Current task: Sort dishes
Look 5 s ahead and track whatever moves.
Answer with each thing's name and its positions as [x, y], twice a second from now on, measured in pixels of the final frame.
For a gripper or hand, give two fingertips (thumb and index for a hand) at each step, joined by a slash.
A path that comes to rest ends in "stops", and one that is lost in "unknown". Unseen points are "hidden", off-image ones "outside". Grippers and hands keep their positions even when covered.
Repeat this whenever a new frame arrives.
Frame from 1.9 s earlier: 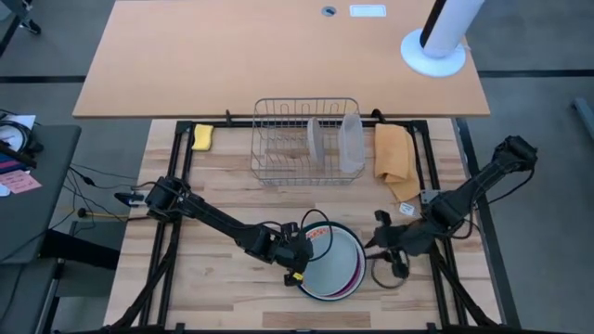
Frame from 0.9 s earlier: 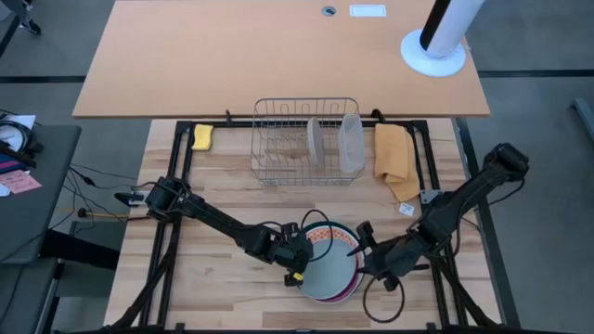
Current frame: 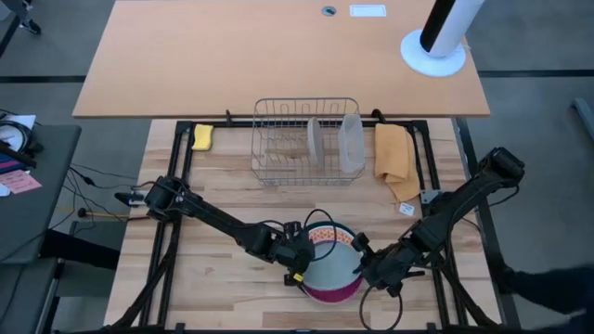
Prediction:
light blue plate: [329, 266] [330, 218] [331, 169] [318, 139] [298, 133] [300, 123] [308, 123] [309, 126] [307, 133] stops
left gripper: [309, 255]/[305, 260] [299, 228]/[299, 233] [290, 201]/[292, 206] [276, 179]/[281, 184] [261, 164]/[266, 169] [242, 145]/[247, 149] [238, 140]/[243, 144] [261, 153]/[265, 158] [274, 160]/[276, 164] stops
right gripper: [353, 272]/[356, 273] [348, 233]/[351, 235] [343, 195]/[346, 196] [326, 169]/[329, 171] [302, 158]/[304, 161] [297, 145]/[299, 148] [301, 143]/[303, 146] [301, 145]/[305, 147] [300, 148]/[303, 150] [301, 149]/[304, 151] [301, 153]/[309, 147]

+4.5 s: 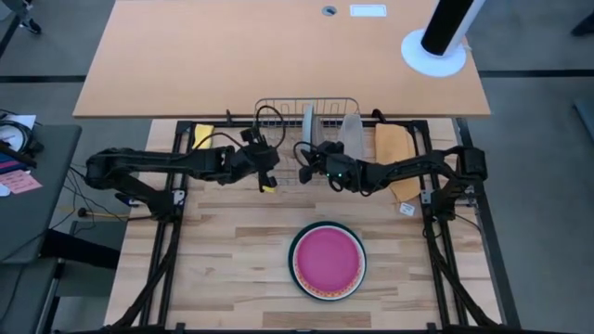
left gripper: [276, 159]/[278, 163] [276, 159]/[278, 163] [277, 163]/[279, 169] [279, 168]/[280, 174] [285, 179]/[286, 186] [289, 215]/[289, 222] [297, 238]/[295, 244] [301, 250]/[299, 256] [300, 256]/[297, 261] [302, 257]/[298, 262] [305, 250]/[302, 254]
right gripper: [301, 149]/[304, 151] [301, 153]/[309, 147] [313, 169]/[320, 159] [326, 184]/[331, 172] [343, 205]/[346, 188] [355, 235]/[349, 217] [354, 252]/[353, 237] [357, 263]/[357, 247] [361, 275]/[363, 260] [361, 278]/[364, 263] [357, 265]/[358, 249]

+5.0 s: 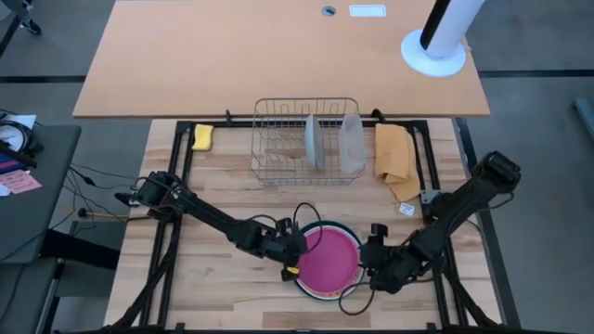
right gripper: [357, 265]/[358, 249] [359, 258]/[361, 240] [355, 251]/[362, 238] [350, 256]/[360, 242] [362, 275]/[358, 259] [349, 260]/[355, 247] [350, 261]/[358, 250] [353, 265]/[362, 255] [353, 266]/[361, 256] [353, 272]/[360, 262] [353, 271]/[360, 262]

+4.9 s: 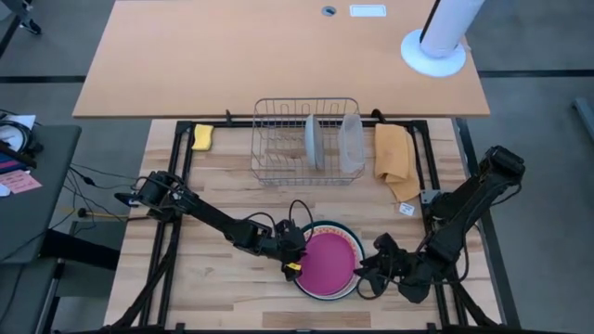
pink plate: [325, 264] [326, 263] [322, 263] [322, 262] [321, 261] [320, 261] [324, 263] [326, 263] [322, 236] [320, 203] [324, 163]
left gripper: [306, 251]/[303, 255] [306, 251]/[303, 255] [306, 251]/[303, 255] [307, 252]/[303, 256] [308, 252]/[303, 256] [309, 253]/[305, 257] [318, 252]/[316, 258] [321, 244]/[321, 251] [304, 220]/[305, 227] [287, 194]/[289, 200] [268, 167]/[272, 173]
right gripper: [354, 272]/[360, 263] [349, 270]/[357, 262] [343, 264]/[353, 258] [343, 263]/[351, 257] [343, 261]/[350, 256] [342, 260]/[346, 258] [343, 251]/[347, 250] [344, 241]/[347, 240] [341, 215]/[344, 218] [339, 186]/[342, 191] [320, 160]/[323, 162]

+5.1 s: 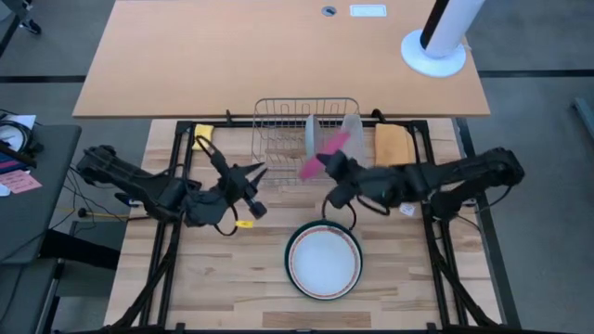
pink plate: [324, 155] [305, 128] [303, 131] [301, 134] [301, 136] [303, 137] [303, 139] stops
left gripper: [265, 162]/[268, 168] [246, 153]/[250, 158] [252, 156]/[255, 160] [258, 158]/[260, 162] stops
right gripper: [316, 155]/[318, 157] [302, 122]/[304, 124] [300, 123]/[303, 124] [298, 123]/[301, 124] [299, 123]/[301, 124] [302, 122]/[304, 123] [302, 123]/[305, 124] [299, 123]/[302, 124] [298, 123]/[301, 124] [294, 120]/[298, 123] [300, 114]/[305, 123]
human hand: outside outside outside outside [330, 332]/[314, 319] [326, 329]/[313, 312] [324, 327]/[311, 310] [322, 321]/[314, 305] [321, 317]/[327, 307] [321, 318]/[329, 308] [332, 318]/[343, 309]

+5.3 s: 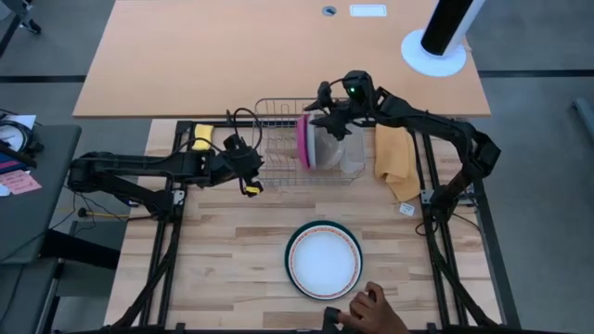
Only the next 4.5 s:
left gripper: [263, 159]/[265, 162] [263, 159]/[265, 162] [264, 156]/[266, 161] [266, 154]/[270, 159] [268, 157]/[271, 161] [268, 162]/[271, 167] [268, 168]/[271, 173] stops
right gripper: [303, 109]/[309, 122] [318, 89]/[316, 107] [340, 102]/[335, 118] [341, 112]/[336, 128] [343, 118]/[339, 132] [344, 121]/[342, 131] [346, 123]/[345, 131] [350, 122]/[349, 128] [339, 126]/[338, 131] [329, 131]/[329, 135]
human hand: [339, 317]/[351, 309] [376, 332]/[382, 328] outside outside outside outside outside outside outside outside

